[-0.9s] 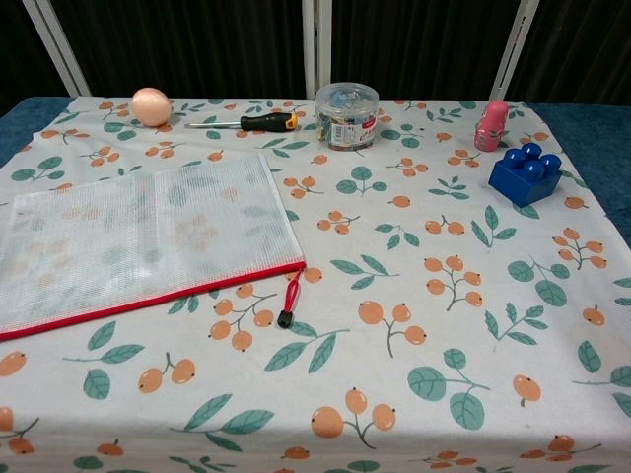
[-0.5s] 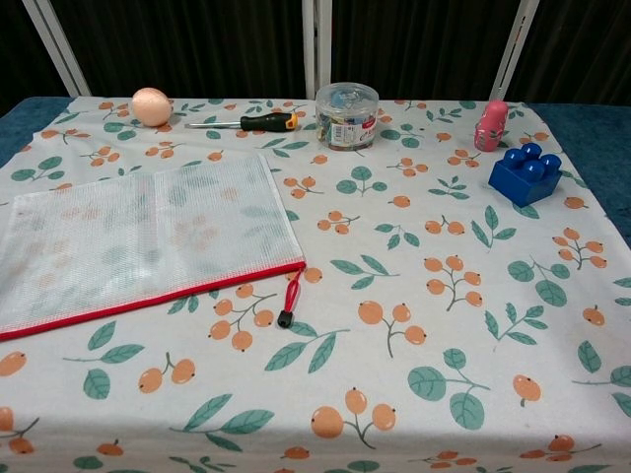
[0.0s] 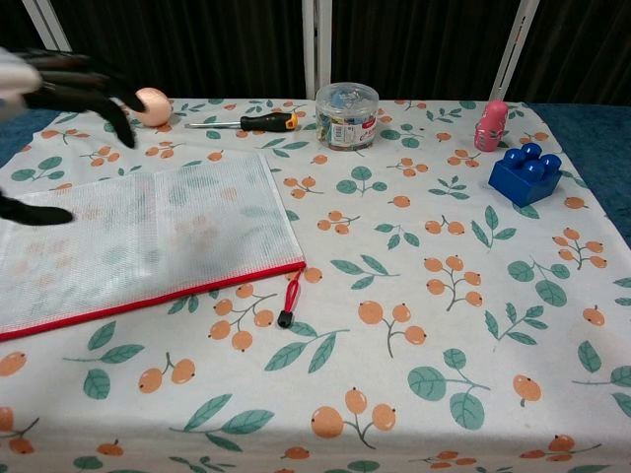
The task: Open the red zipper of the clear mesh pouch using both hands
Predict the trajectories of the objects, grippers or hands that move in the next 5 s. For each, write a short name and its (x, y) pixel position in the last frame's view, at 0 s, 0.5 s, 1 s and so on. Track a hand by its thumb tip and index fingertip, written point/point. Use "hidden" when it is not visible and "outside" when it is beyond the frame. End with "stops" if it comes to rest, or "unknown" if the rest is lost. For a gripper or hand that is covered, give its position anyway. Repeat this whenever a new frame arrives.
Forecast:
clear mesh pouch with red zipper: (144, 236) (144, 236) (144, 236) (144, 236) (133, 225) (103, 223) (95, 223) (95, 225) (96, 213) (121, 179) (187, 125)
left robot hand: (70, 217)/(130, 144) (273, 271)/(314, 248) (271, 296)/(298, 279) (276, 291)/(286, 282) (261, 209)/(267, 199) (198, 123)/(203, 113) (157, 100)/(161, 89) (143, 100)/(147, 90) (121, 97)/(122, 87) (109, 119)/(108, 107) (104, 180)/(102, 167)
right robot hand: outside outside outside outside outside (428, 64)/(399, 0) (288, 102)/(234, 41) (211, 135)/(167, 89) (177, 122)/(153, 91) (166, 79)/(156, 56) (209, 21)/(197, 8)

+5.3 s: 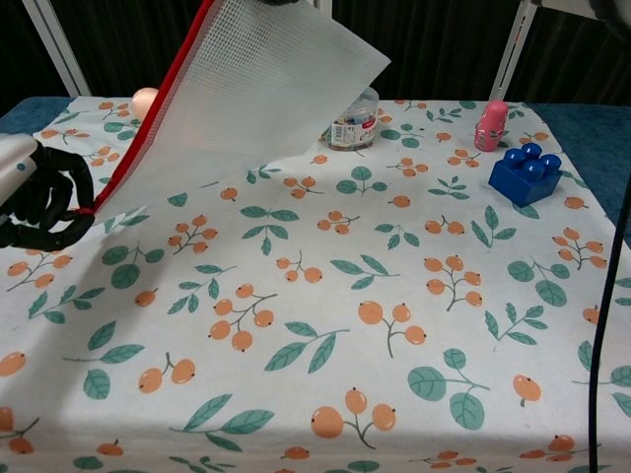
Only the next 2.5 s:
clear mesh pouch with red zipper: (232, 102) (261, 99) (266, 105) (276, 187) (283, 232) (285, 239)
left robot hand: (89, 218)/(87, 207) (53, 228)/(50, 218) (39, 219)/(35, 209) (37, 218)/(34, 146) outside outside
right robot hand: (259, 0)/(242, 0) outside outside (351, 142)/(311, 95) (428, 253)/(337, 164) outside

